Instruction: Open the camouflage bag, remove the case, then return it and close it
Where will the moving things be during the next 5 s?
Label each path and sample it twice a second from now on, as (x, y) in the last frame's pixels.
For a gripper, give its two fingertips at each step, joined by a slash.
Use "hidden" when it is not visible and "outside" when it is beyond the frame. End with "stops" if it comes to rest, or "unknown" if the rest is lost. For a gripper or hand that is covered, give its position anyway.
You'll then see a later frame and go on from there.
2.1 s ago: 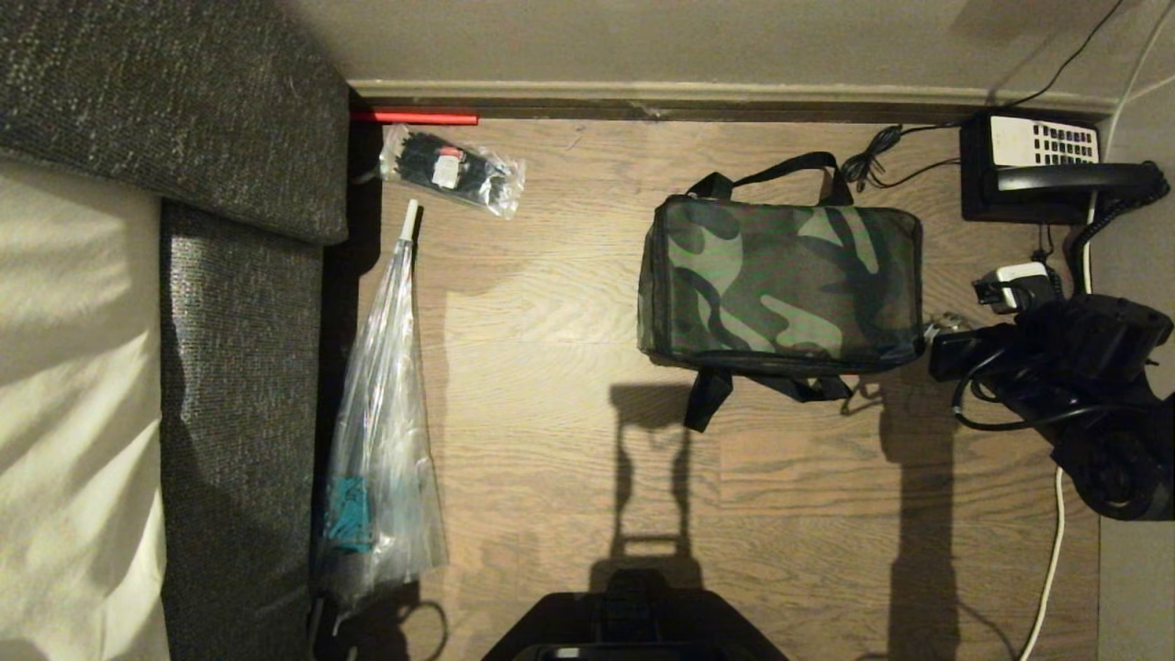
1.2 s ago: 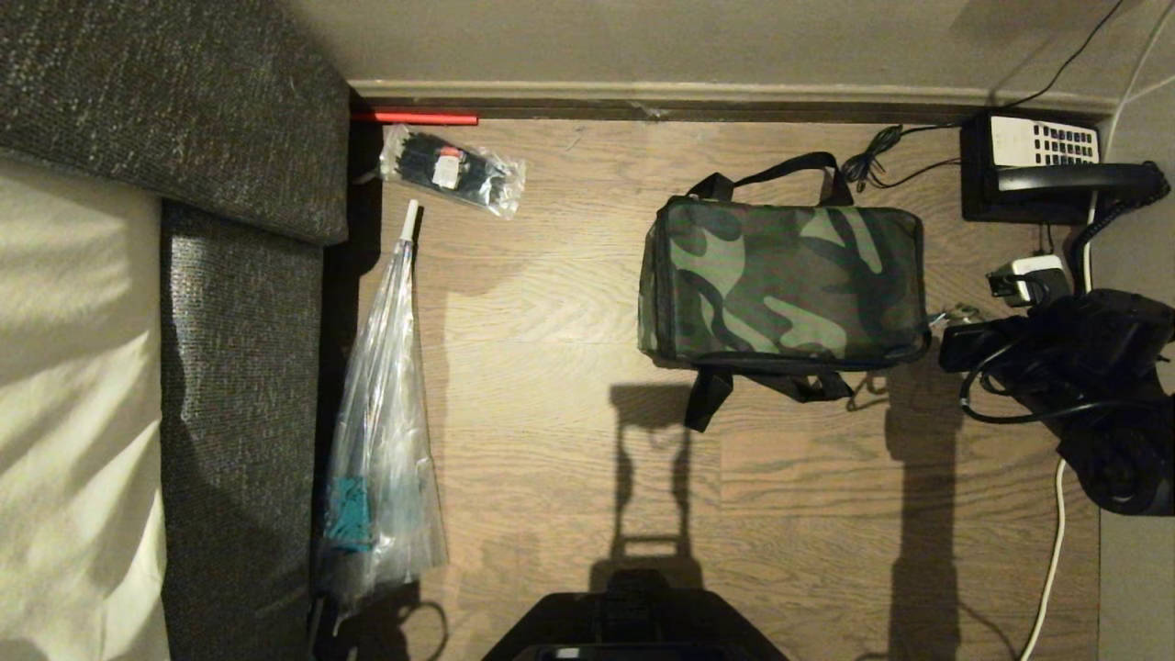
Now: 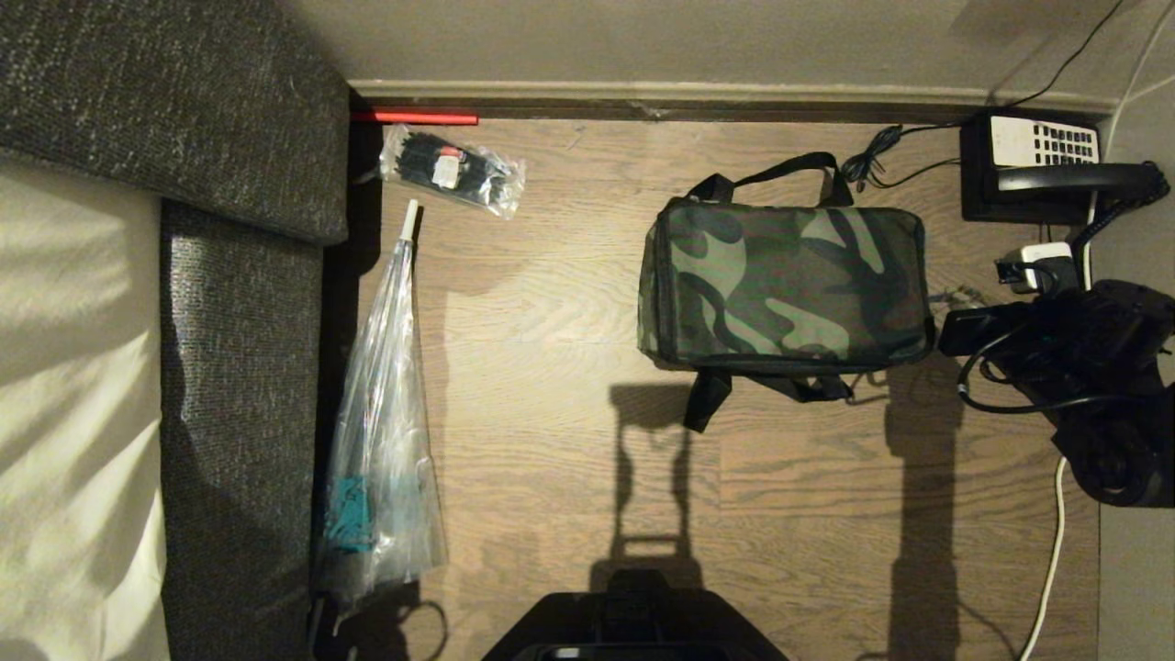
robot's right gripper: (964, 278)/(971, 278) (968, 270)/(974, 269) (970, 262)/(976, 261) (970, 257)/(976, 257) (967, 253)/(973, 253) (952, 255)/(958, 255) (930, 253)/(936, 253) (915, 255)/(921, 254) (939, 258)/(946, 257) (951, 251)/(958, 251) (954, 240)/(960, 240)

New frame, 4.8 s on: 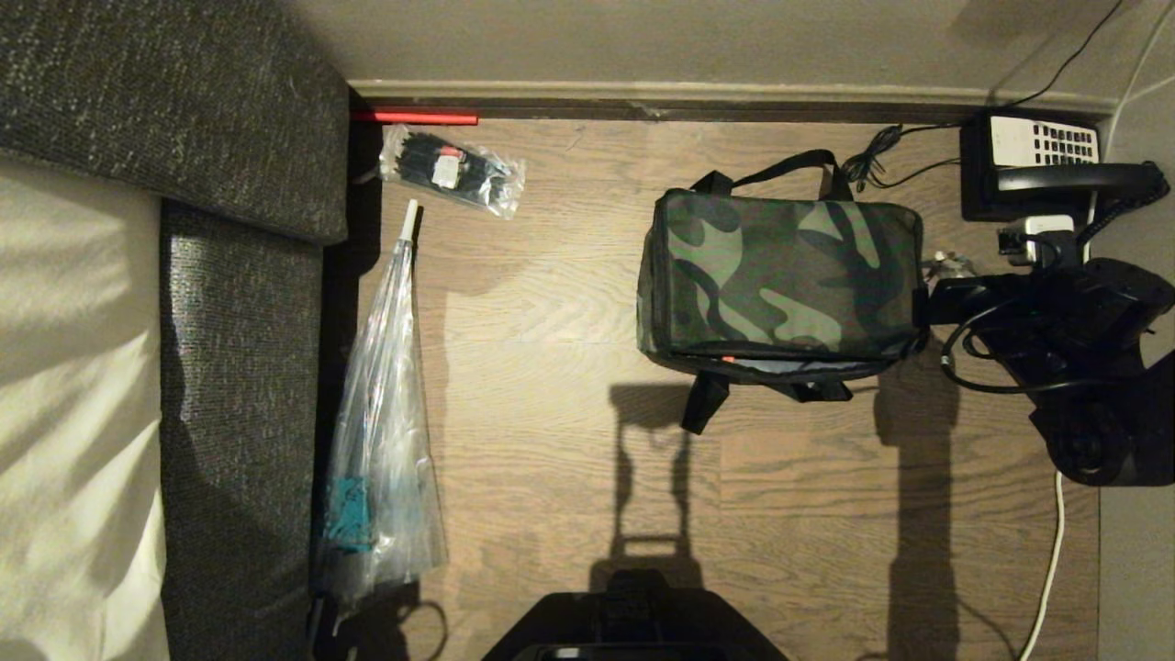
robot's right gripper: (953, 245)/(960, 244) (954, 236)/(960, 235) (954, 231)/(960, 230) (956, 228)/(963, 227) (957, 228)/(963, 228) (962, 225)/(968, 225) (965, 219)/(971, 219) (966, 216)/(972, 216) (967, 212)/(973, 212) (969, 202)/(975, 202) (968, 202)/(974, 202)

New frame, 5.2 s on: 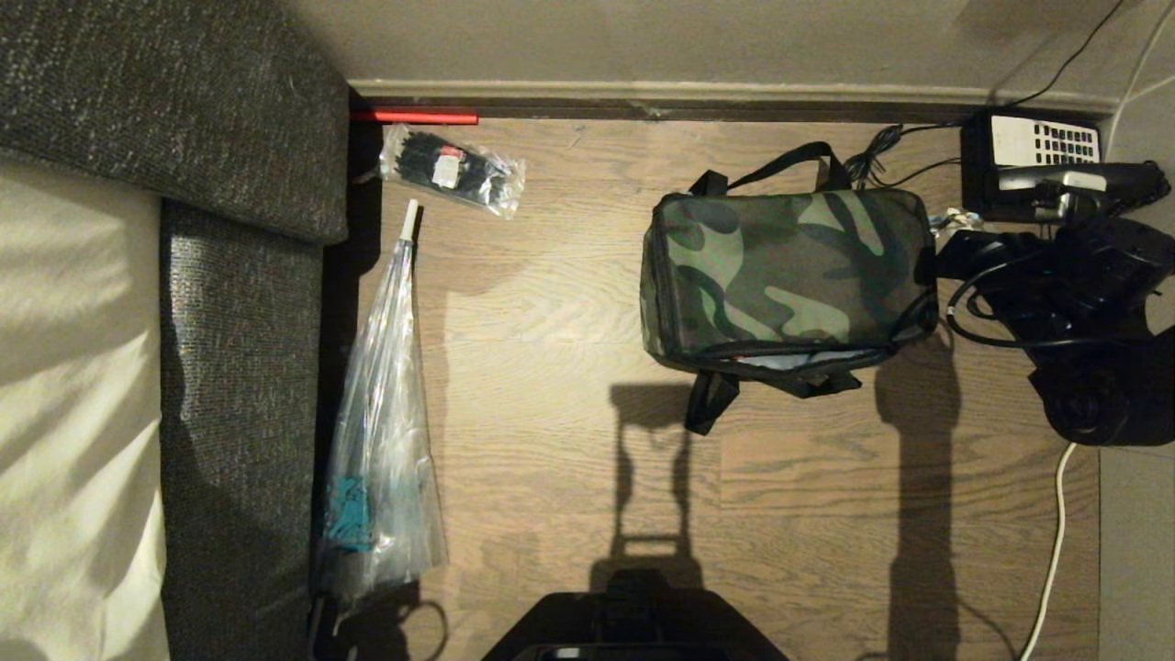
robot's right gripper: (966, 199)/(972, 200) (966, 194)/(971, 194) (970, 183)/(976, 183) (969, 184)/(975, 184) (963, 200)/(969, 201) (968, 197)/(973, 199) (962, 182)/(967, 184) (957, 188)/(962, 190) (944, 206)/(949, 207) (945, 210)/(949, 212) (949, 201)/(953, 203)

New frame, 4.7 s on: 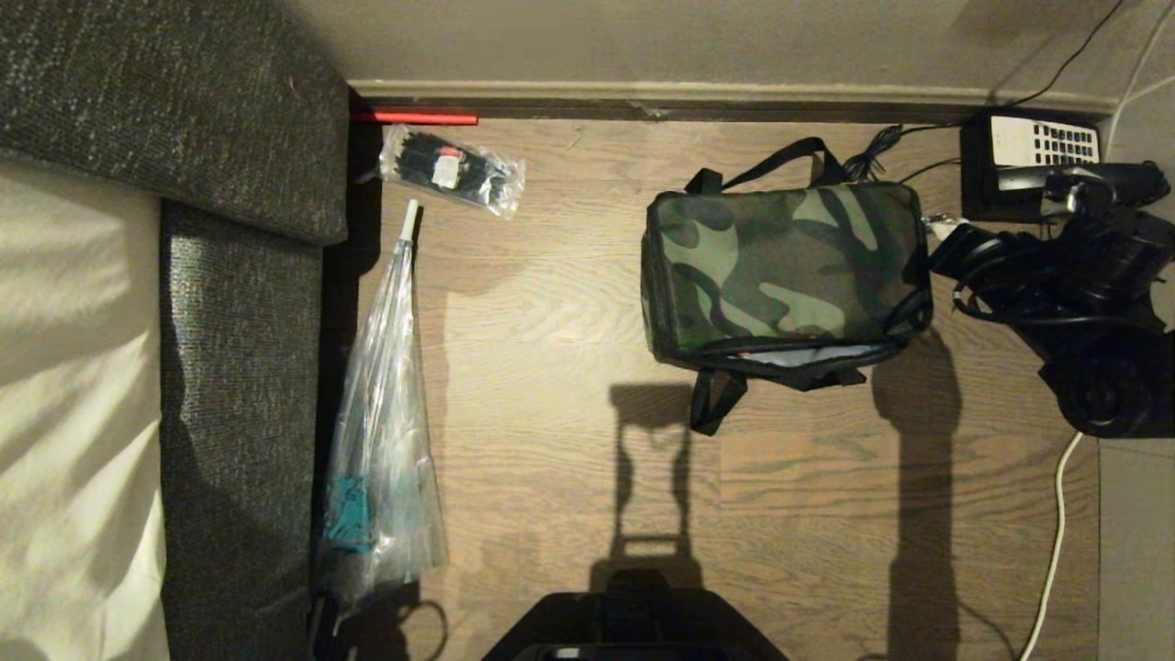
robot's right gripper: (947, 207)/(952, 208) (951, 195)/(955, 196) (951, 181)/(956, 182) (951, 172)/(955, 173) (950, 162)/(955, 163) (933, 159)/(938, 161) (922, 177)/(955, 184) (969, 203)/(1030, 210) (957, 232)/(1004, 255) (906, 243)/(937, 275) (878, 247)/(907, 278)

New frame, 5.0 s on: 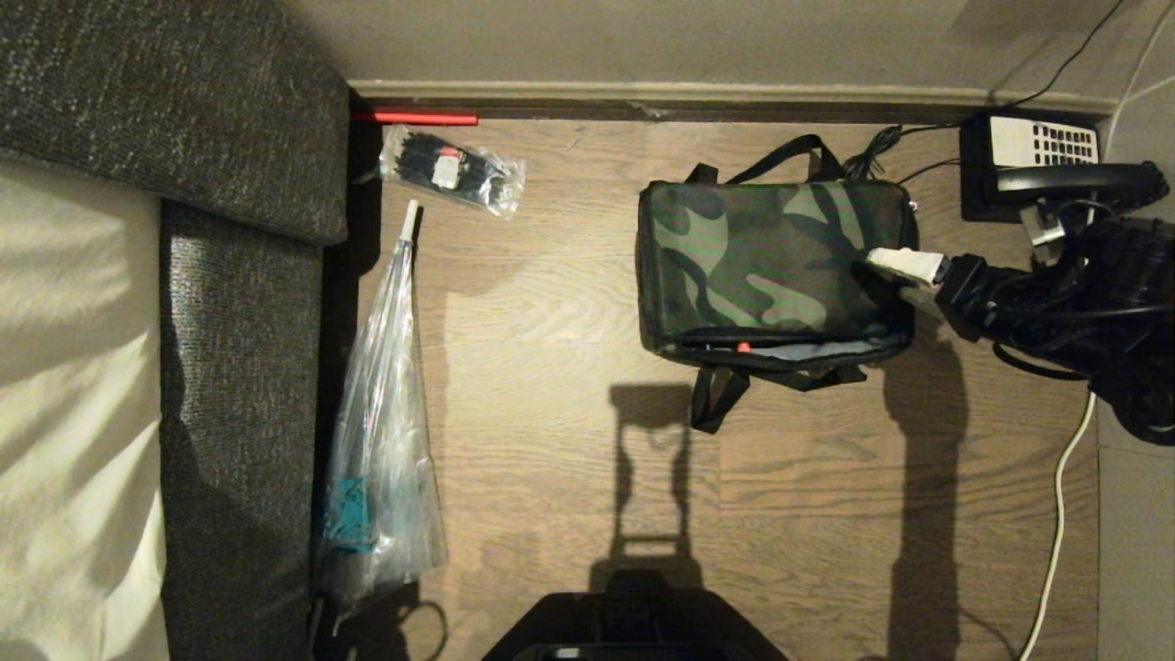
robot's right gripper: (878, 247)/(907, 278) (880, 244)/(913, 270) (894, 248)/(931, 273) (881, 247)/(913, 276) (871, 239)/(896, 278) (877, 224)/(895, 272) (878, 210)/(888, 267) (874, 196)/(876, 263) (866, 188)/(867, 260) (862, 162)/(859, 243) (877, 126)/(864, 217)

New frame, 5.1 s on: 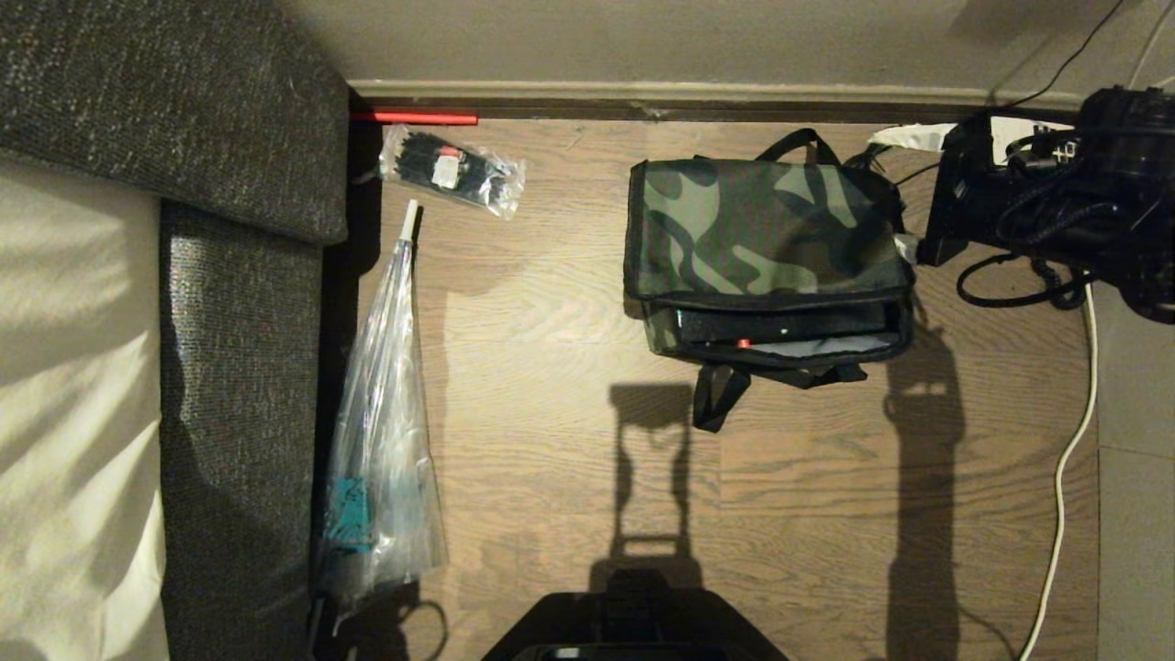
camouflage bag: (769, 264) (775, 262) (780, 259) (782, 250) (778, 207) (777, 231) (777, 257) stops
robot's right gripper: (879, 123)/(866, 215) (901, 81)/(882, 180) (918, 39)/(893, 145) (933, 6)/(910, 116) outside/(941, 59) outside/(948, 57) (884, 116)/(897, 153) (921, 235)/(922, 236) (1100, 378)/(1103, 378) outside outside

